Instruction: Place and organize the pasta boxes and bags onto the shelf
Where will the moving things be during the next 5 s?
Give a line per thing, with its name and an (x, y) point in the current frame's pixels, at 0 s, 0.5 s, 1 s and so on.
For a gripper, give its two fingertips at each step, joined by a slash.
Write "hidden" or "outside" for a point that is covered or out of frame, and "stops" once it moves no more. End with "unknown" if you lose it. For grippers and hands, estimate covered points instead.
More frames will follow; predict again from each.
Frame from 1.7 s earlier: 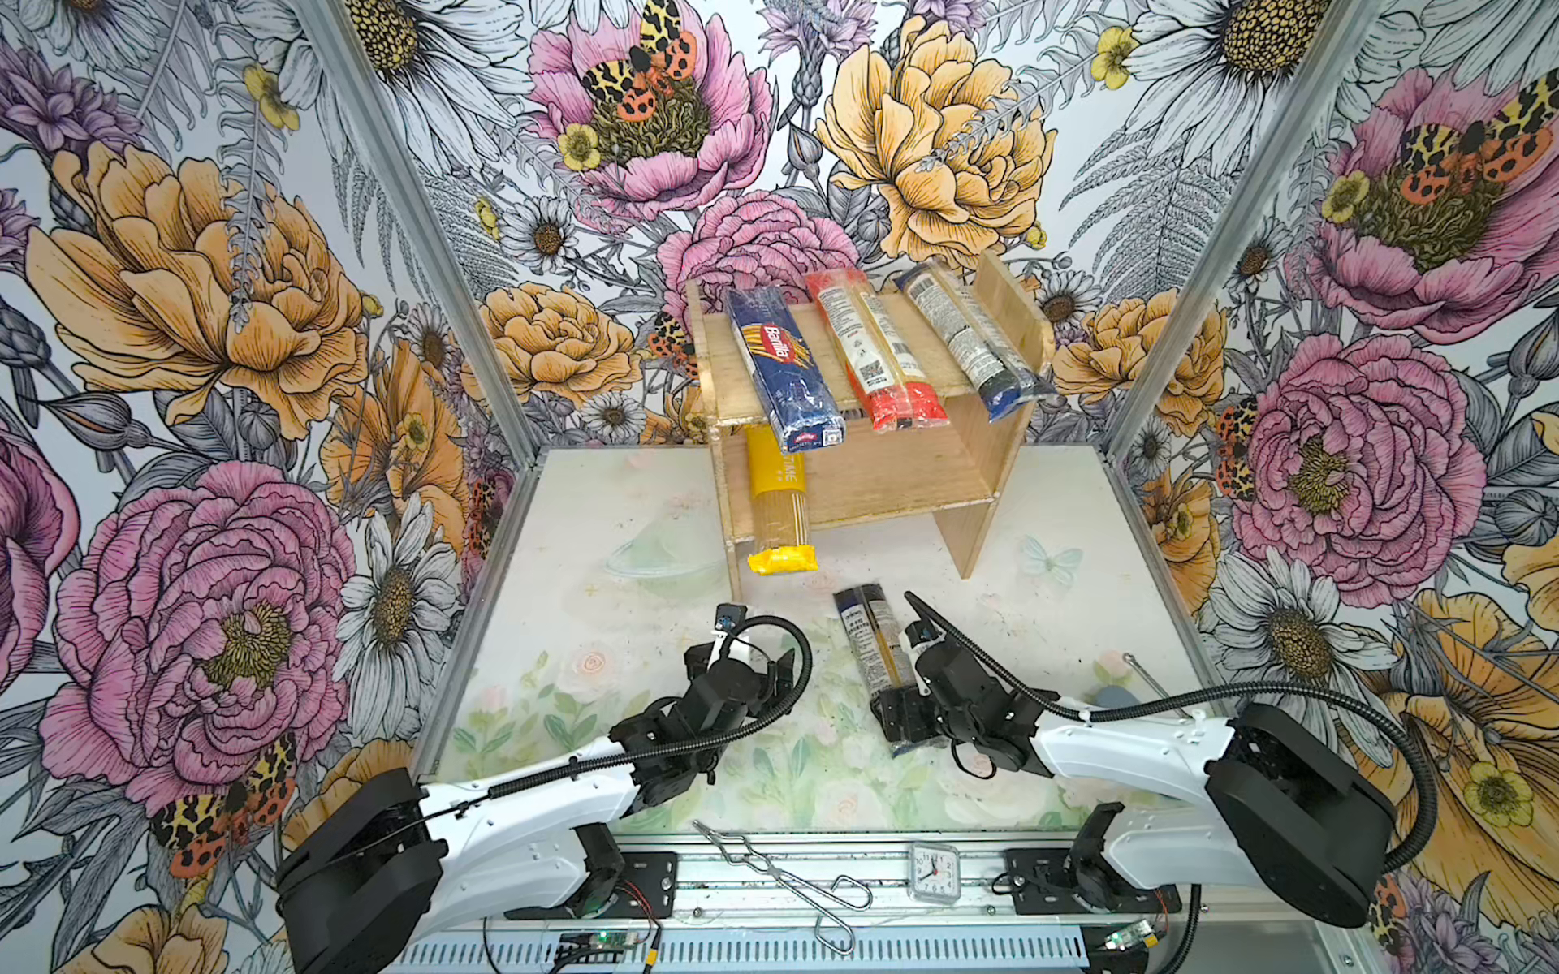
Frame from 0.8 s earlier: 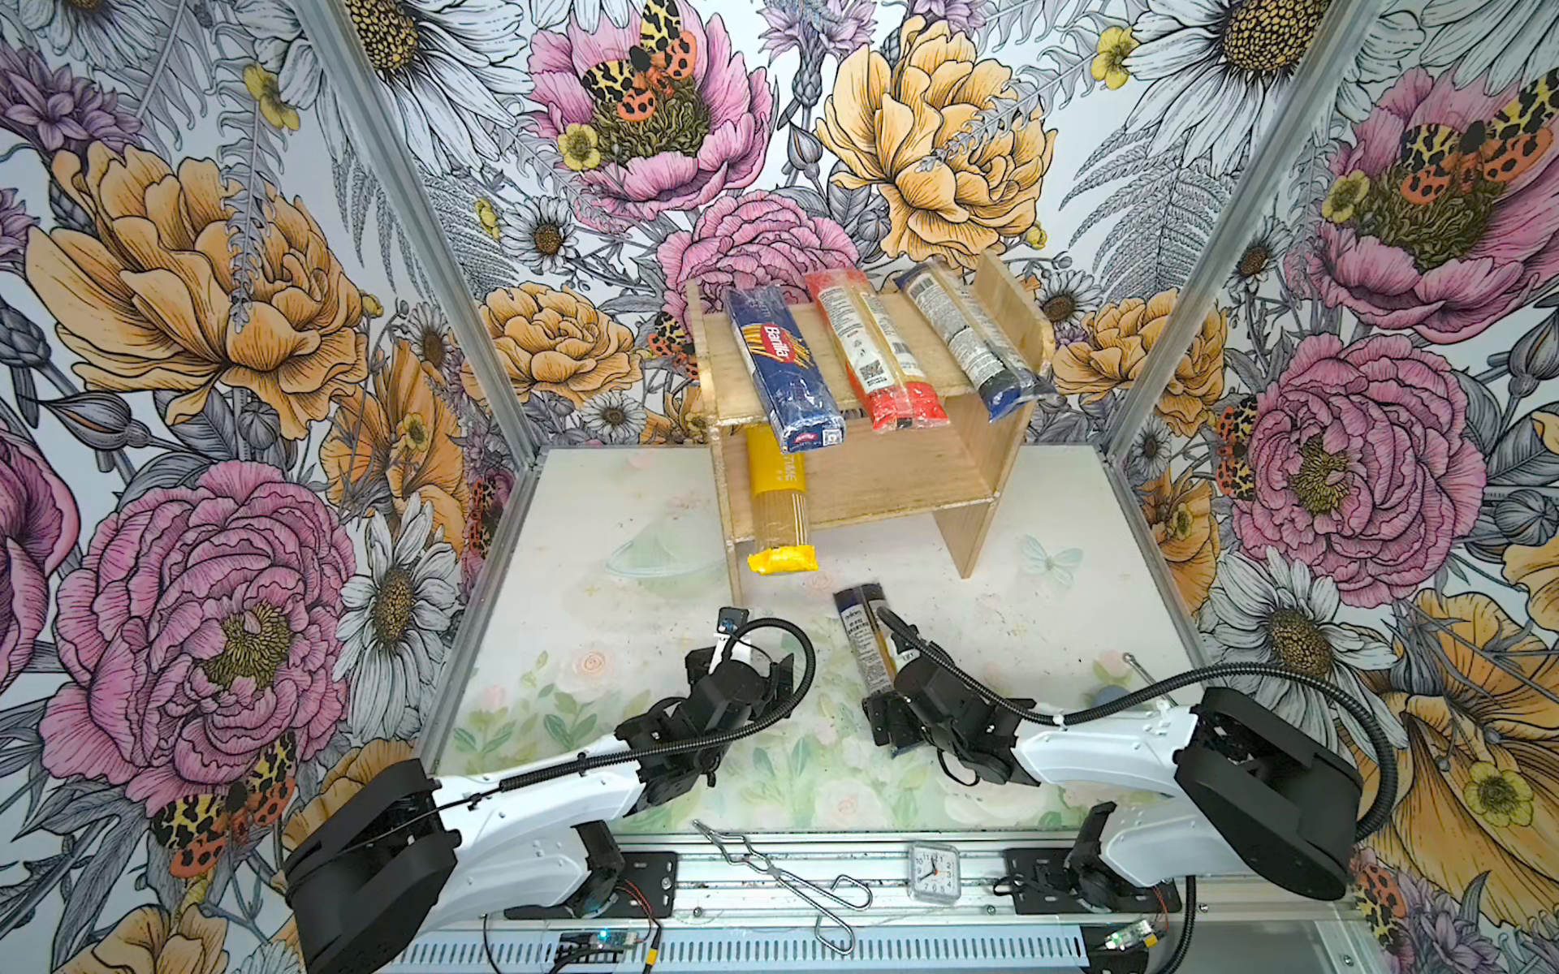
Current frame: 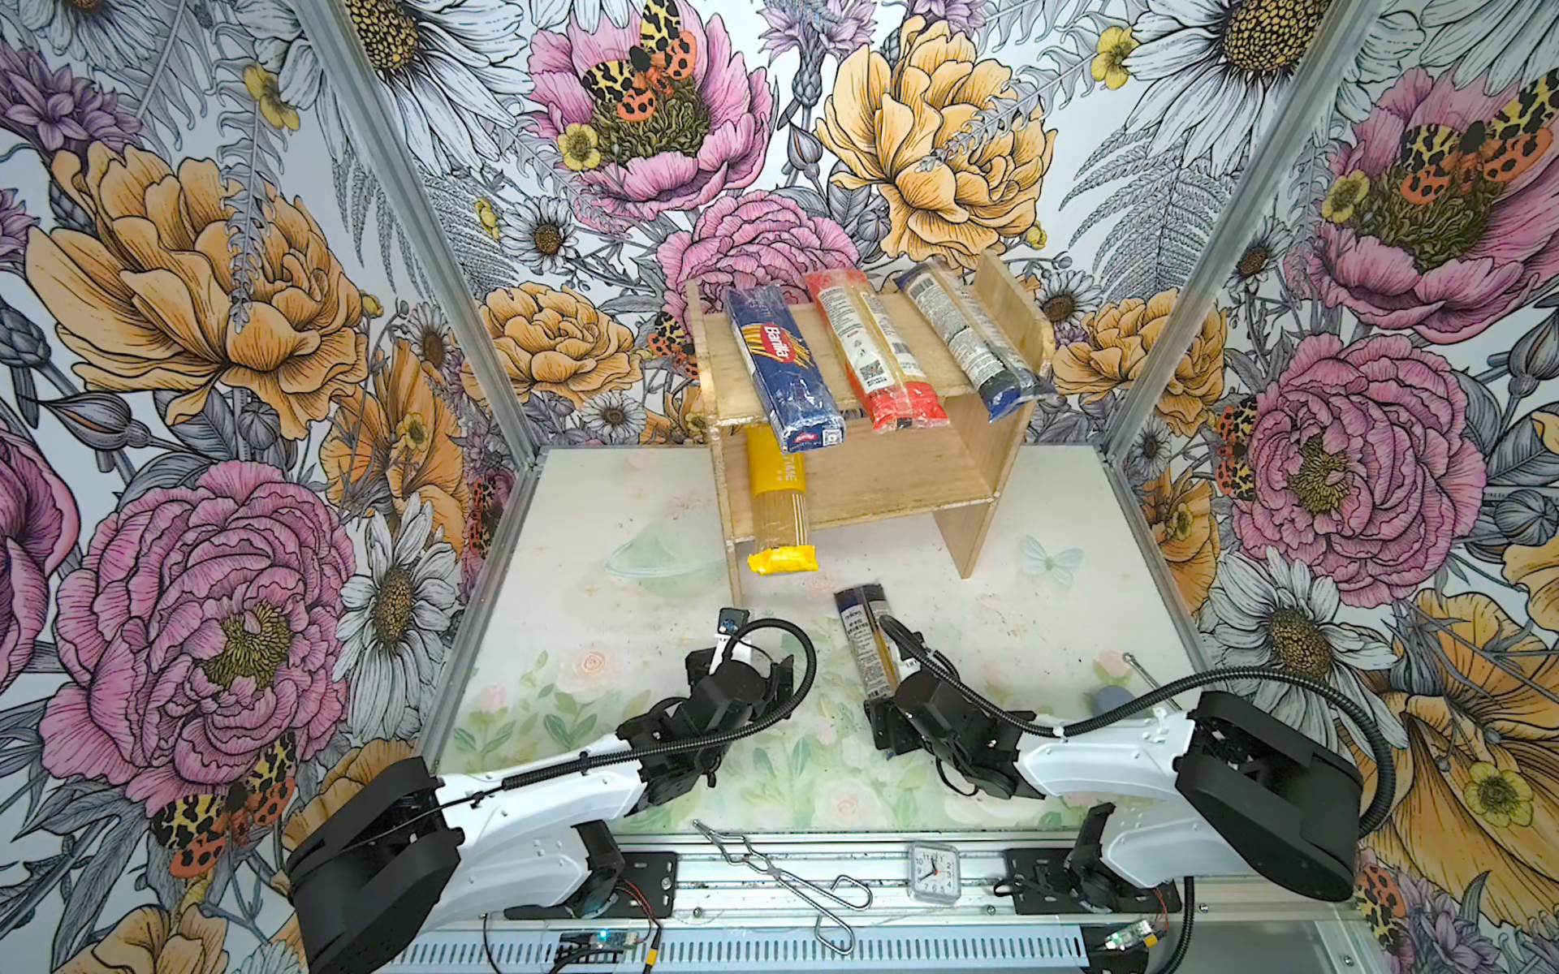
dark blue and clear spaghetti bag: (882, 667) (882, 667) (882, 667) (882, 669) (882, 670) (884, 671) (886, 677) (895, 687) (909, 693) (921, 694) (927, 688)
robot's right gripper: (868, 710)/(916, 697) (869, 708)/(914, 696) (866, 710)/(914, 696) (866, 711)/(915, 698) (873, 710)/(912, 702) (876, 709)/(909, 703) (877, 716)/(907, 710) (897, 725)/(922, 719) (914, 726)/(938, 721) (924, 727)/(947, 723) (930, 719)/(953, 714)

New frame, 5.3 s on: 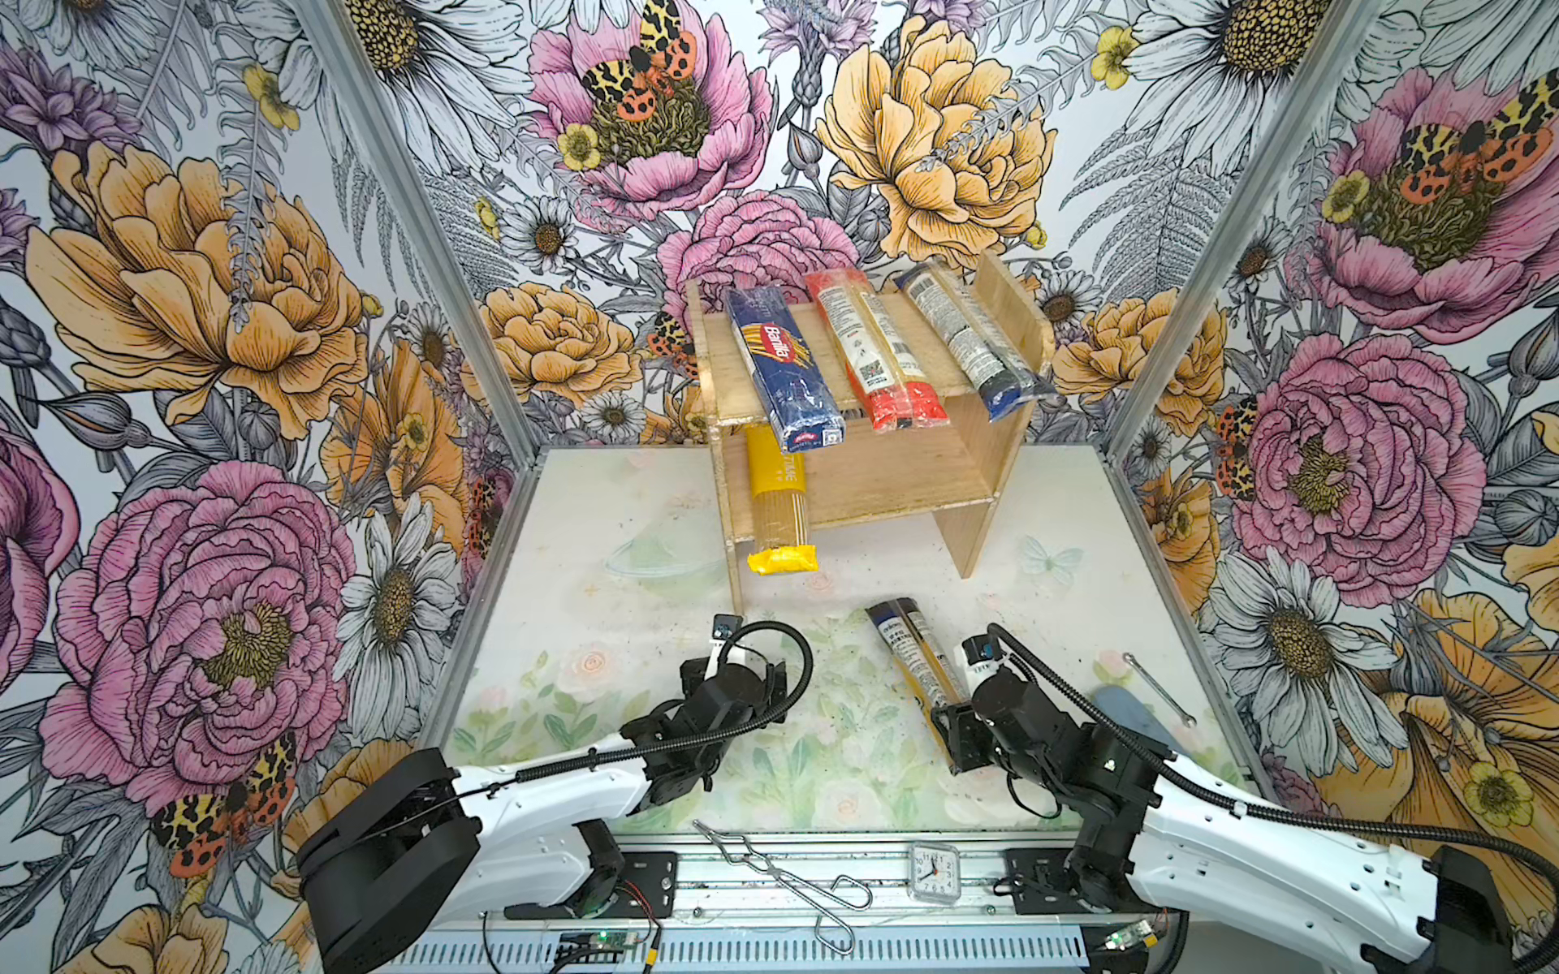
dark blue and clear spaghetti bag: (931, 682) (938, 662) (943, 631) (956, 599) (965, 546) (944, 510) (926, 483) (920, 478) (913, 473) stops
robot's right gripper: (934, 715)/(957, 710) (943, 696)/(966, 690) (948, 670)/(971, 663) (960, 639)/(985, 630) (971, 582)/(998, 578) (948, 537)/(975, 534) (930, 514)/(955, 510) (921, 514)/(946, 510) (911, 506)/(935, 503) stops

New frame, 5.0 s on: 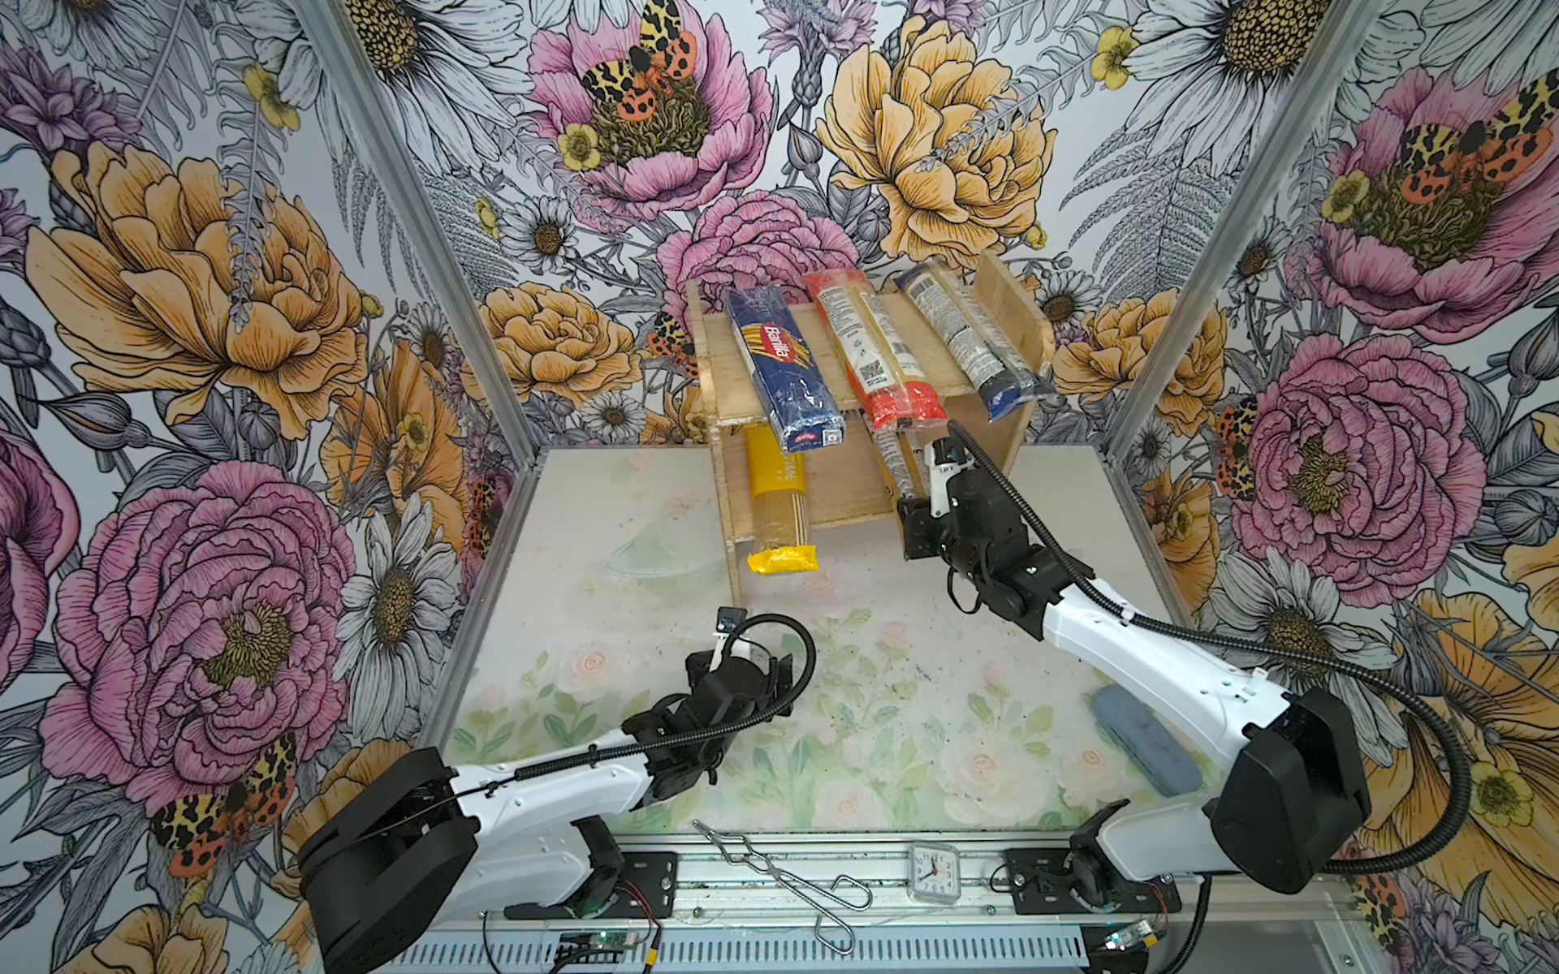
robot's right gripper: (902, 502)/(926, 500) (900, 497)/(924, 495) (896, 494)/(919, 491) (896, 491)/(919, 488) (896, 490)/(920, 488) (896, 489)/(920, 487) (896, 489)/(920, 487) (893, 489)/(922, 486) (889, 470)/(923, 468) (893, 465)/(930, 458) (920, 516)/(958, 505)

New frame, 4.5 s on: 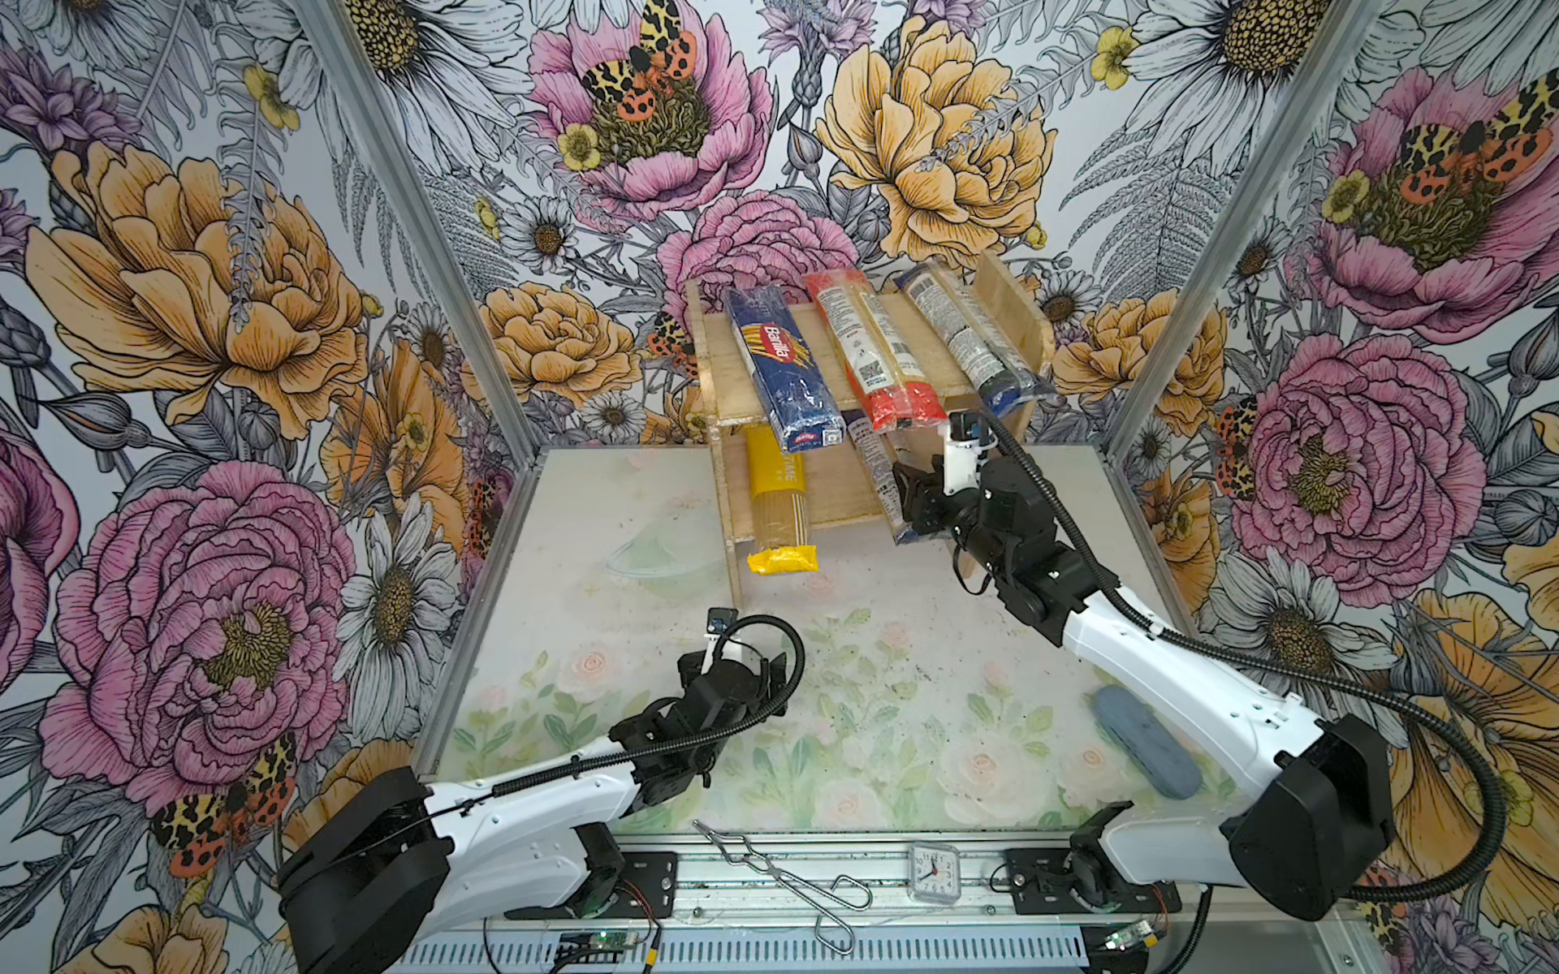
robot's left gripper: (721, 650)/(784, 657) (721, 650)/(784, 657) (721, 650)/(784, 657) (721, 650)/(784, 657) (721, 651)/(784, 658) (720, 651)/(784, 658) (704, 648)/(767, 655) (676, 634)/(740, 636) (651, 620)/(714, 617) (645, 597)/(707, 593) (596, 570)/(662, 561)
robot's right gripper: (895, 467)/(932, 460) (922, 520)/(960, 509) (935, 571)/(971, 561) (934, 598)/(968, 589) (928, 610)/(960, 601) (923, 614)/(955, 605) (923, 627)/(957, 617) (949, 620)/(985, 612) (986, 597)/(1023, 593) (997, 592)/(1033, 590) (999, 575)/(1035, 573)

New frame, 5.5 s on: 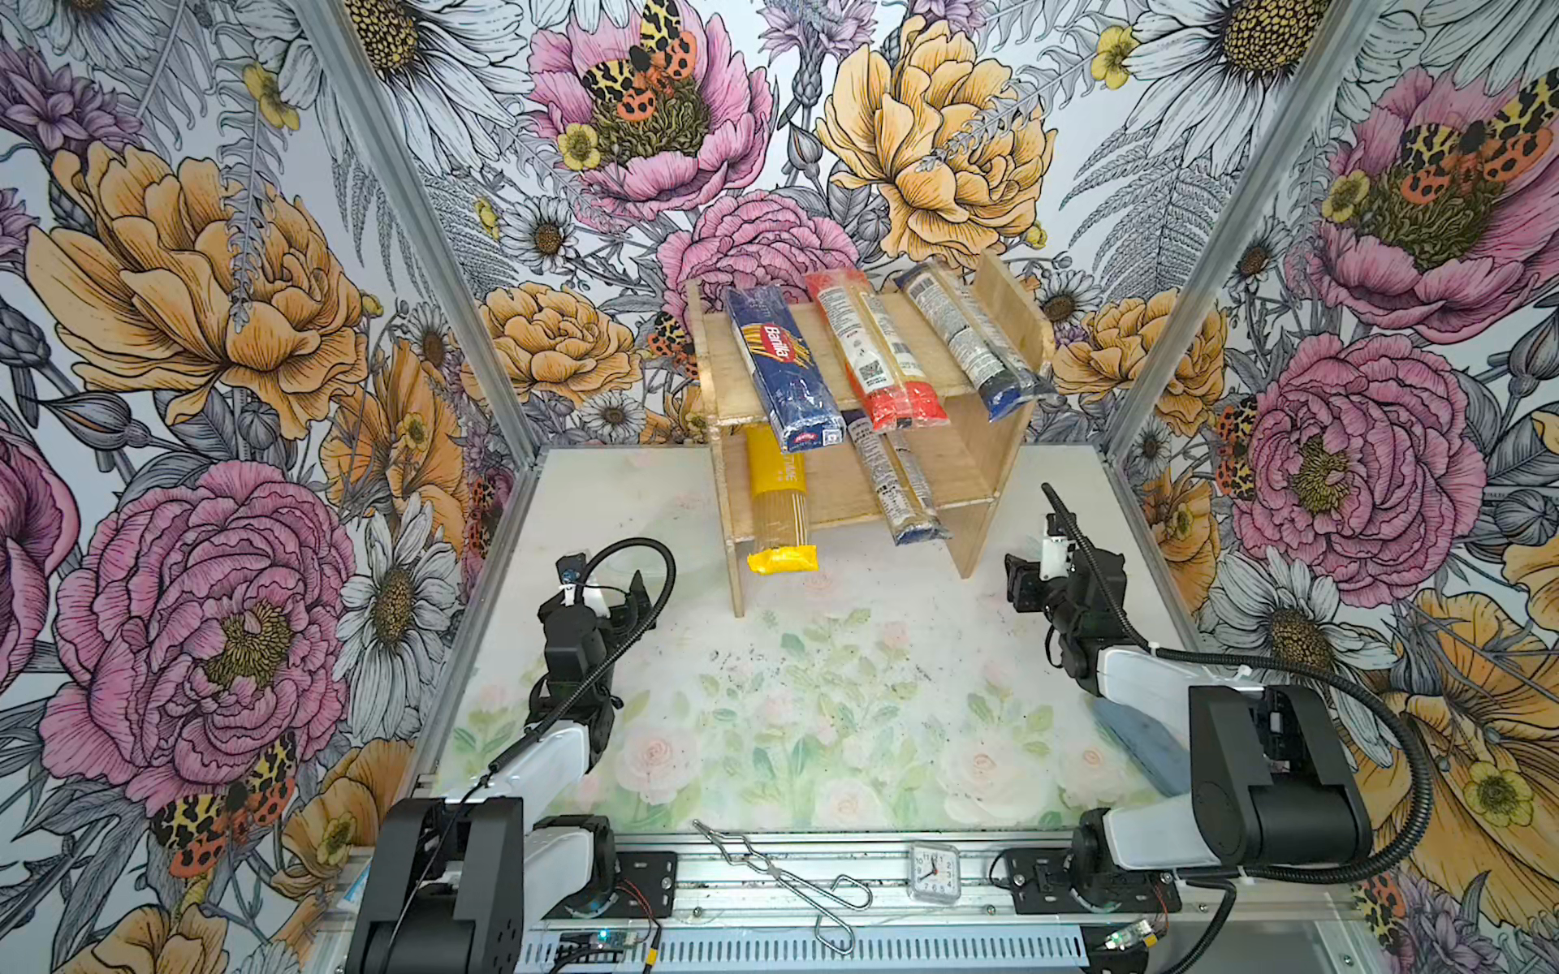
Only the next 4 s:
robot's left gripper: (575, 587)/(639, 575) (587, 570)/(650, 564) (589, 563)/(652, 559) (590, 562)/(653, 558) (598, 557)/(659, 557) (584, 581)/(644, 575) (591, 559)/(651, 555) stops

